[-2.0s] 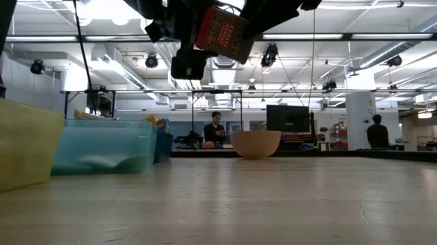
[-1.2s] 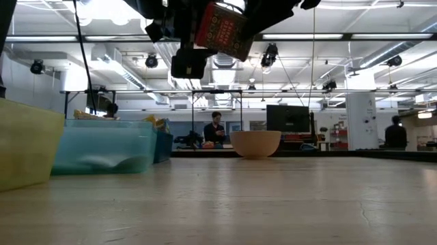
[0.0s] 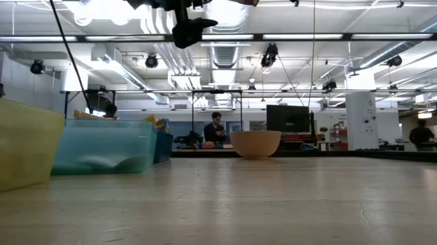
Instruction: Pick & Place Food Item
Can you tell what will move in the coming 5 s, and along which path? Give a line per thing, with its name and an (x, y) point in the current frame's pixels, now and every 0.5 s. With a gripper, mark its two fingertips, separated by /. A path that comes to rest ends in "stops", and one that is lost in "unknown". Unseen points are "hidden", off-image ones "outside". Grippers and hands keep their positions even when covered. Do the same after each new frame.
red food box: (236, 0) (242, 0) hidden hidden hidden hidden hidden hidden hidden hidden (82, 0)
robot's left gripper: (214, 25)/outside (208, 26)/outside (205, 13)/outside outside outside outside outside outside outside outside outside
robot's right gripper: outside outside outside outside outside outside outside outside outside outside outside/(254, 3)

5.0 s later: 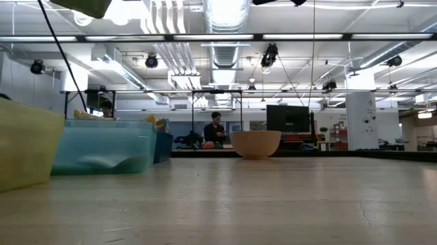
robot's right gripper: outside/(254, 3) outside/(256, 1) outside/(264, 7) outside/(271, 13) outside/(271, 13) outside/(273, 11) outside/(271, 1) outside outside outside outside

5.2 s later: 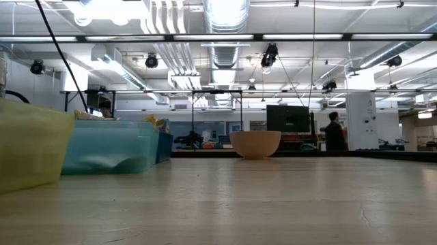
robot's left gripper: outside outside outside outside outside outside outside outside (133, 23)/(132, 22) (111, 46)/(111, 45) (108, 74)/(108, 73)
robot's right gripper: outside outside outside outside outside outside outside outside outside outside/(359, 3) outside/(371, 3)

